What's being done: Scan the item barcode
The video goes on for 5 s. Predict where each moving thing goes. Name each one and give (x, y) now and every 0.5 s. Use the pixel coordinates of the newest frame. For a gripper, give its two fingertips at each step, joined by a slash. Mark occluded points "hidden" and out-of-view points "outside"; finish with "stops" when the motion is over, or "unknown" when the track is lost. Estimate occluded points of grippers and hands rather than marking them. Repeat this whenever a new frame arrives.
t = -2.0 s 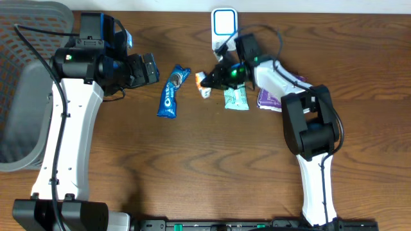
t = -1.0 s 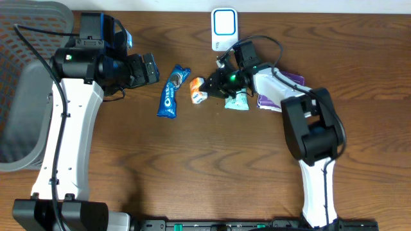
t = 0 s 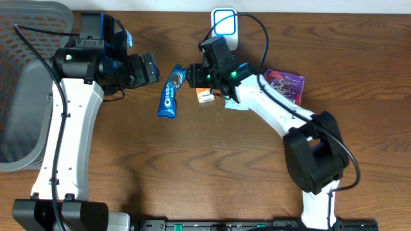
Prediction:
blue Oreo packet: (171, 91) (171, 91) (171, 91) (171, 91) (180, 86) stops
purple and red package: (281, 92) (281, 92) (281, 92) (281, 92) (281, 92) (281, 92) (281, 92) (281, 92) (281, 92) (286, 89) (289, 89)
right gripper: (189, 73)/(191, 82) (174, 81)/(177, 89) (168, 88)/(172, 96) (169, 90)/(172, 95) (179, 81)/(181, 86) (181, 66)/(183, 75) (259, 54)/(259, 63) (299, 69)/(299, 79) (286, 90)/(293, 94) (298, 84)/(301, 88) (306, 78)/(308, 82)

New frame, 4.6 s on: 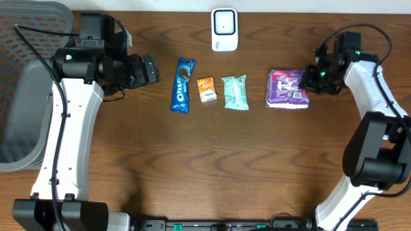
purple and red package: (287, 89) (290, 89) (292, 89) (293, 88) (300, 85) (317, 74) (292, 84) (279, 87) (268, 92) stops
right gripper: (300, 83)/(302, 87) (307, 77)/(309, 81) (314, 71)/(316, 76) (294, 82)/(303, 90) (302, 82)/(307, 85) (312, 67)/(313, 72) (278, 81)/(270, 96) (275, 73)/(267, 86) (281, 59)/(281, 66) (272, 86)/(281, 91) (275, 88)/(280, 91)

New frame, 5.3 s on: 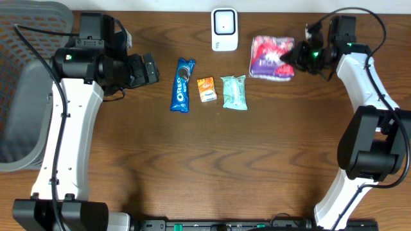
mint green packet: (234, 92) (234, 92) (234, 92) (234, 92) (234, 92) (234, 92) (234, 92) (234, 92) (234, 93) (237, 93) (282, 70)
purple and red package: (272, 58) (230, 18) (229, 21) (313, 35) (347, 54) (369, 74) stops
right gripper: (281, 58)/(284, 61) (241, 18)/(244, 23) (238, 23)/(240, 30) (318, 34)/(321, 39) (346, 43)/(353, 49) (361, 51)/(372, 60) (283, 49)/(289, 55) (255, 74)/(262, 80) (233, 95)/(240, 100) (240, 98)/(243, 101) (275, 79)/(278, 82)

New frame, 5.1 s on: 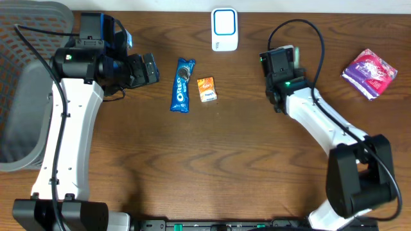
mint green packet: (292, 64) (287, 82) (291, 88) hidden hidden (291, 92) (277, 93) (268, 92) stops
right gripper: (283, 74)/(285, 77) (263, 90)/(254, 119) (252, 88)/(251, 115) (262, 87)/(263, 108) (274, 89)/(275, 105) (275, 91)/(276, 101) (264, 84)/(268, 89) (256, 83)/(264, 87) (252, 85)/(256, 92) (256, 92)/(265, 103) (258, 92)/(265, 96)

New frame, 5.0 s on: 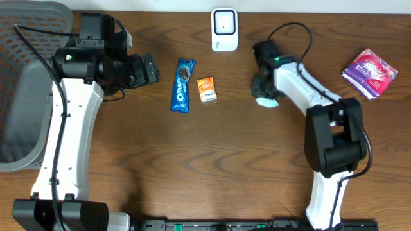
mint green packet: (266, 90) (251, 83) (267, 91) (292, 97) (289, 96) (280, 93) (272, 91) (271, 91) (272, 91) (268, 91) (249, 85)
right gripper: (258, 92)/(265, 96) (245, 83)/(250, 87) (263, 90)/(270, 98) (291, 94)/(297, 99) (285, 94)/(291, 97) (269, 92)/(276, 96) (256, 92)/(265, 96) (258, 94)/(264, 105) (262, 97)/(264, 110) (260, 97)/(264, 106) (243, 89)/(249, 92)

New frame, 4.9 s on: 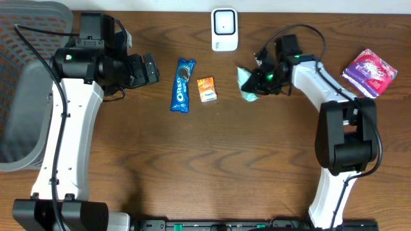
mint green packet: (247, 84) (256, 89) (265, 95) (281, 100) (310, 105) (277, 90) (256, 86) (251, 97) (249, 101) stops
right gripper: (241, 88)/(247, 90) (250, 92)/(256, 98) (259, 97)/(266, 106) (276, 100)/(282, 110) (306, 103)/(309, 108) (272, 91)/(277, 96) (253, 88)/(259, 94) (255, 98)/(263, 107) (253, 97)/(262, 105) (249, 90)/(258, 93) (249, 98)/(257, 102)

